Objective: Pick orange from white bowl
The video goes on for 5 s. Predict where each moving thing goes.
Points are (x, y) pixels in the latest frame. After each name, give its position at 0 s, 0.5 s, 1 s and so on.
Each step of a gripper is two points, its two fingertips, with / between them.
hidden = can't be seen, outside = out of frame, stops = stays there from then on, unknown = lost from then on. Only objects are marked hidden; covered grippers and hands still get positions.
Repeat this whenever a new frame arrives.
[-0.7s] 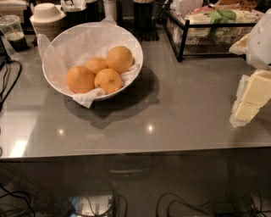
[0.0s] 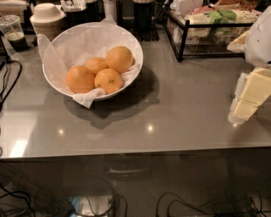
robot gripper: (234, 121)/(229, 48) (208, 107)/(199, 35) (182, 93)/(169, 23) (156, 81)/(140, 14) (135, 74)/(117, 11) (122, 70)/(103, 12) (120, 69)/(102, 17) (114, 62)/(104, 28) (115, 63)/(104, 27) (118, 67)/(102, 22) (116, 67)/(100, 27)

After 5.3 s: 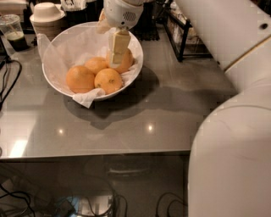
orange: (119, 59) (119, 59) (119, 59) (119, 59) (118, 58) (119, 56) (120, 54) (120, 49) (119, 38) (116, 38) (106, 52)
robot gripper: (114, 66)/(100, 31) (119, 66)/(104, 35) (121, 68)/(107, 39) (122, 71)/(109, 43) (123, 73)/(113, 47) (124, 71)/(113, 45) (124, 70)/(113, 43) (124, 65)/(113, 37) (121, 57)/(110, 24) (118, 61)/(104, 20) (107, 79)/(93, 28)

